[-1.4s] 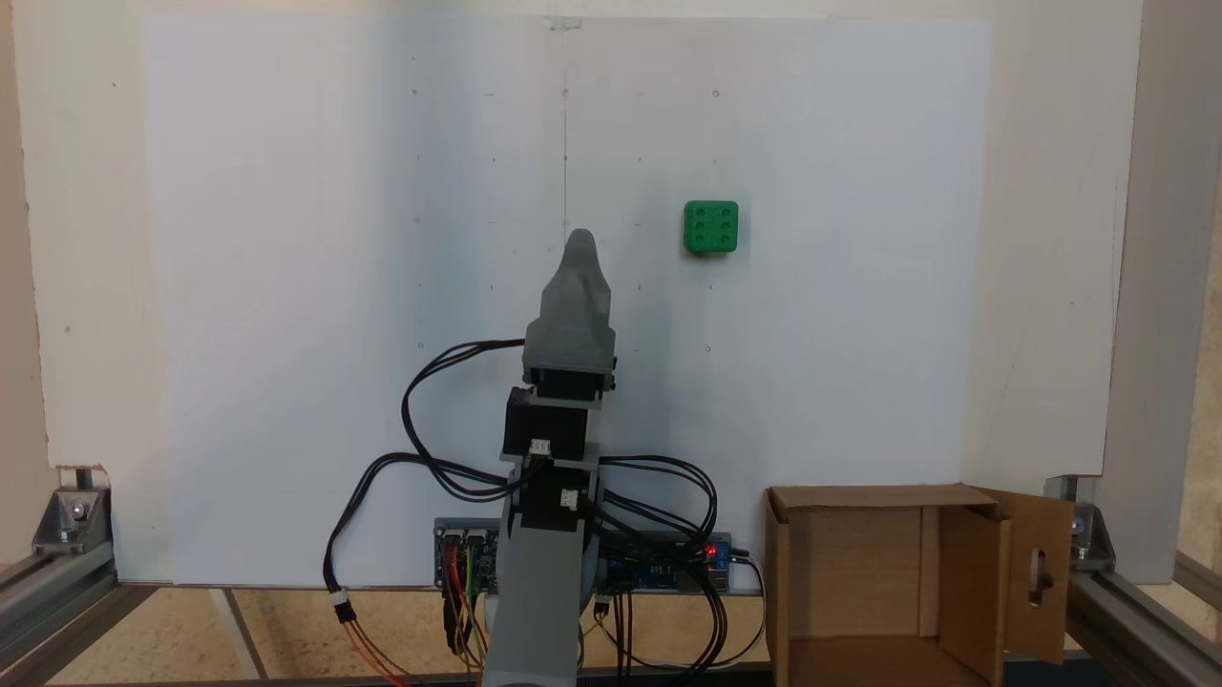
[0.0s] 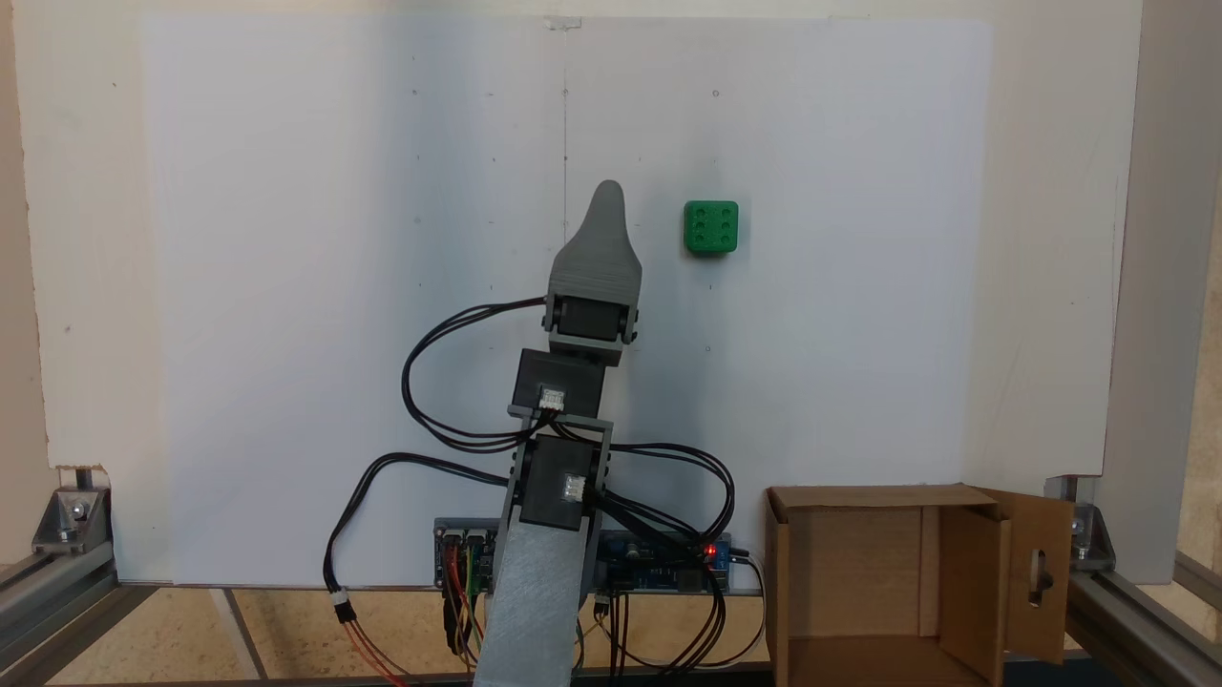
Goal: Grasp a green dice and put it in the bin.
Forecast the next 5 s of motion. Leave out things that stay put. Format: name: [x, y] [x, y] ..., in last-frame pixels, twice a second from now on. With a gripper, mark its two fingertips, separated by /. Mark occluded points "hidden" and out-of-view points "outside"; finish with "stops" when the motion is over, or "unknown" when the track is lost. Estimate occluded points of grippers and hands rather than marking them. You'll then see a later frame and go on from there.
gripper: [605, 171]/[600, 196] [680, 209]/[651, 265] [694, 299]/[649, 371] [697, 232]/[683, 314] [691, 200]/[687, 283] [700, 168]/[699, 250] [706, 167]/[703, 248] [715, 153]/[712, 233] [723, 147]/[718, 227] stops

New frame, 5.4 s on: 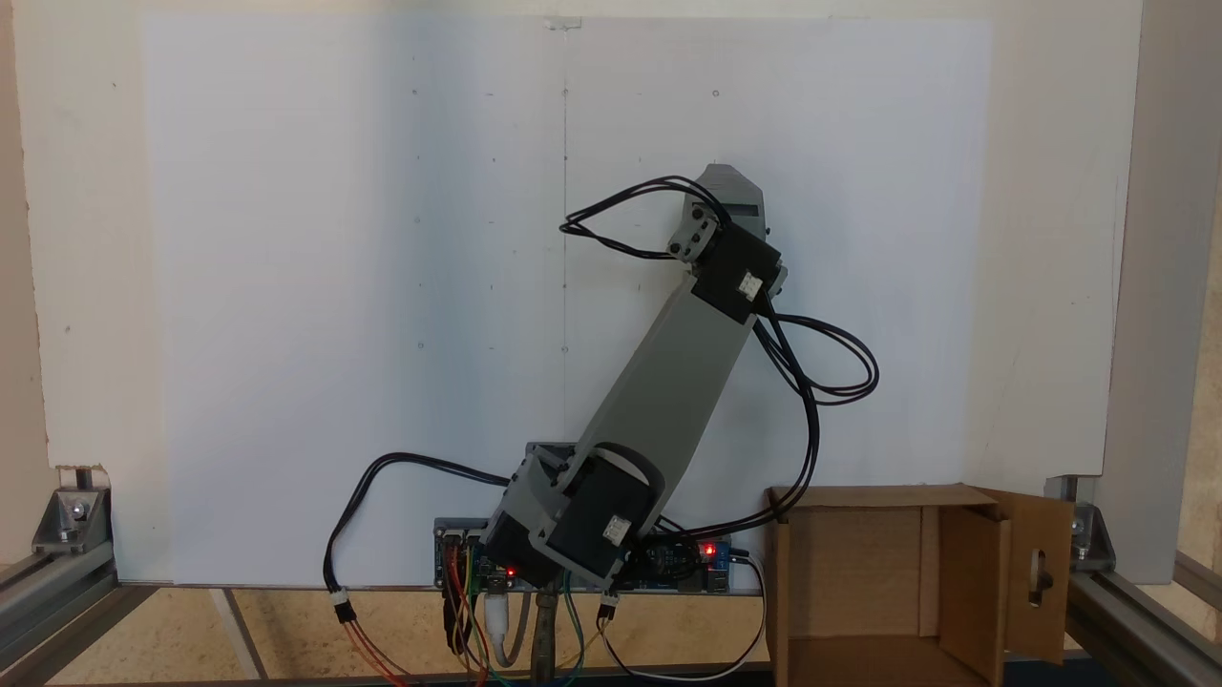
green dice: hidden hidden hidden [693, 261] hidden hidden [907, 552] [905, 577] [890, 582] stops
gripper: [720, 150]/[715, 225] [722, 146]/[718, 218] [721, 166]/[718, 217] [690, 220]/[689, 257] [702, 243]/[684, 283] [911, 442]/[866, 451] [1001, 579]/[955, 573] [964, 581]/[923, 579] [1050, 595]/[959, 583] [1011, 209]/[922, 253] [613, 70]/[602, 145]

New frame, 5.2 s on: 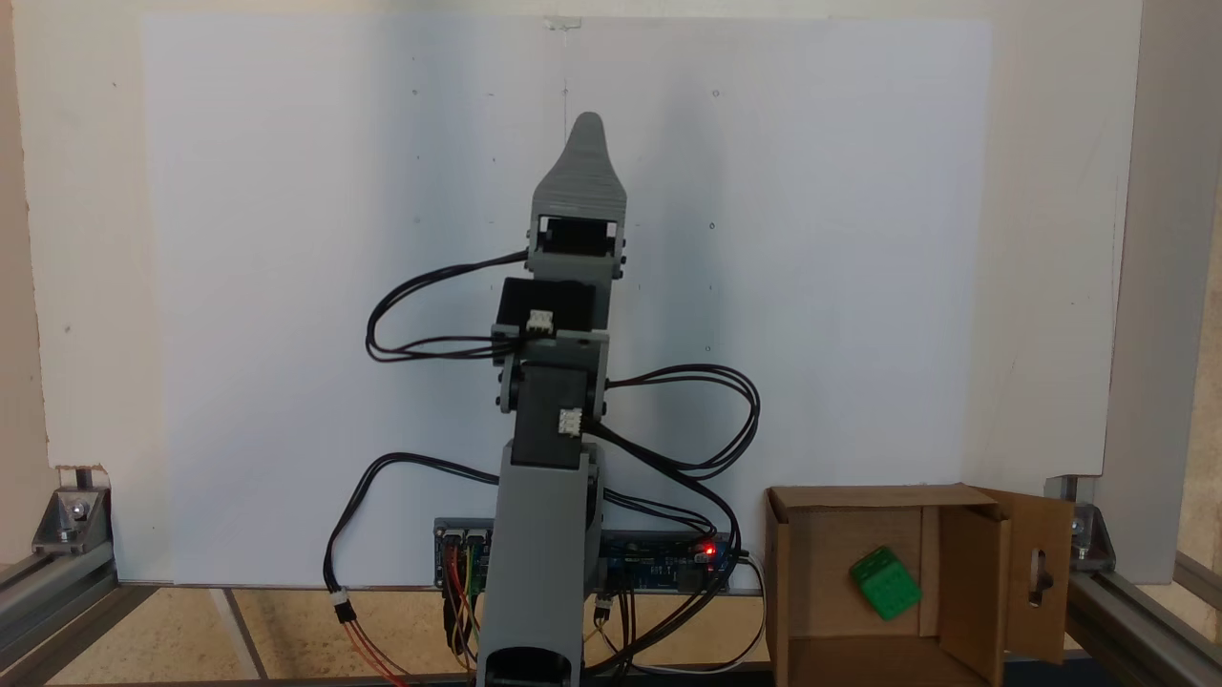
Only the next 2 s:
gripper: [574, 101]/[571, 166] [562, 164]/[563, 195] [553, 224]/[557, 213] [552, 275]/[555, 249] [552, 285]/[555, 255]

